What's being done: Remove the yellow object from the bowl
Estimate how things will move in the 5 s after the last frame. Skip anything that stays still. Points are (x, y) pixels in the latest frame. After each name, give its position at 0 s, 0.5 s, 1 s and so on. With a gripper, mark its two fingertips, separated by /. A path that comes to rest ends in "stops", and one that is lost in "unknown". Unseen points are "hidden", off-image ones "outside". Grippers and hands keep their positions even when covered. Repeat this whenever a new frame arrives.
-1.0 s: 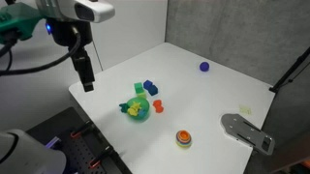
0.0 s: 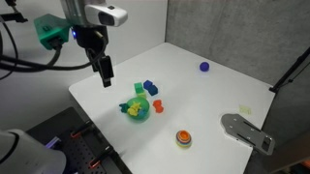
gripper: (106, 87)/(97, 73) (122, 87)/(111, 77) (134, 97)/(121, 89) (142, 106)/(127, 100) (145, 106)/(130, 101) (144, 108)/(130, 103) (141, 110)/(128, 105) (140, 110)/(126, 106) (138, 112)/(129, 109) (135, 107)/(134, 106) (138, 105)/(134, 103)

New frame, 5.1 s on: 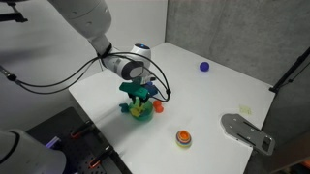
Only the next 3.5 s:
yellow duck toy: (136, 112) (136, 112) (136, 112) (135, 112) (138, 108) (143, 101) (150, 101) (161, 112)
gripper: (140, 106)/(134, 104) (145, 112)/(132, 107) (144, 114)/(131, 109) (141, 115)/(132, 111) (138, 111)/(131, 108) (140, 104)/(134, 100) (160, 96)/(153, 92) (163, 89)/(150, 82)

